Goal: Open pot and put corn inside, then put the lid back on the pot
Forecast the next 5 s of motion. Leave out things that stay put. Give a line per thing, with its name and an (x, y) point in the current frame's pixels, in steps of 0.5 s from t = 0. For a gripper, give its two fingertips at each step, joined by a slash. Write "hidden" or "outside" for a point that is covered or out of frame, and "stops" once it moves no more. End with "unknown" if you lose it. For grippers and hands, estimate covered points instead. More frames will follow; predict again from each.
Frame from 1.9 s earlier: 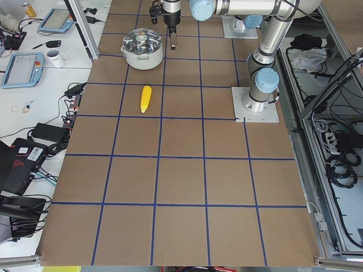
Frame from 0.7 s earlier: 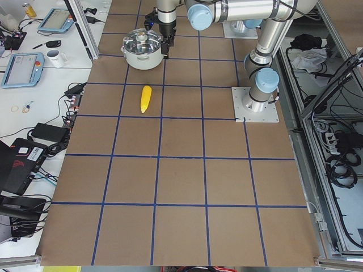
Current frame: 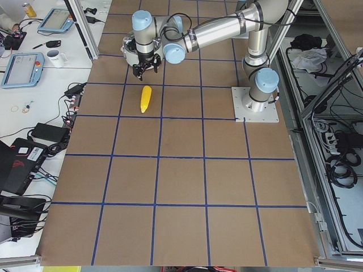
yellow corn cob: (146, 99) (146, 99) (146, 99) (146, 99) (146, 99) (146, 99) (145, 99) (145, 99) (144, 95) (141, 80) (138, 58)
glass pot lid: (142, 41) (142, 41) (142, 41) (142, 41) (142, 41) (142, 39) (142, 36) (142, 33) (147, 23) hidden hidden
robot's left gripper: (143, 80)/(157, 72) (137, 91)/(153, 87) (136, 96)/(151, 94) (139, 100)/(153, 99) (142, 102)/(156, 101) (138, 101)/(153, 101) (138, 100)/(153, 99) (139, 101)/(153, 100) (142, 99)/(149, 99) (138, 81)/(145, 82) (134, 55)/(139, 57)
robot's right gripper: outside (164, 1)/outside (143, 7)/outside (136, 30)/(138, 22) (139, 41)/(140, 33) (140, 43)/(141, 35) (140, 41)/(141, 36) (139, 36)/(140, 31) (144, 22)/(145, 18) (155, 7)/(156, 3) outside

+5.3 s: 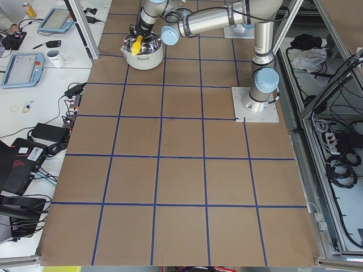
yellow corn cob: (137, 44) (139, 42) (141, 41) (143, 40) (144, 45) stops
robot's left gripper: (135, 44)/(140, 46) (140, 37)/(144, 39) (139, 39)/(144, 41) (137, 38)/(146, 39) (136, 32)/(149, 34) (138, 36)/(150, 32) (151, 49)/(156, 38) (165, 55)/(166, 44) (169, 57)/(169, 45) stops
robot's right gripper: outside outside outside outside outside outside (147, 15)/(148, 11) (141, 30)/(142, 26) (142, 36)/(143, 31) (143, 39)/(144, 34) (141, 40)/(143, 36)

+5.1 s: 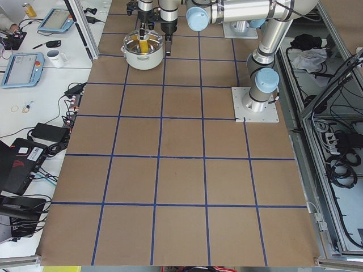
robot's right gripper: (141, 40)/(142, 36) (142, 41)/(142, 36) (141, 40)/(142, 35) (140, 39)/(141, 34) (140, 40)/(141, 35) (140, 41)/(141, 36) (140, 41)/(141, 36) (145, 28)/(147, 19) (165, 6)/outside outside outside

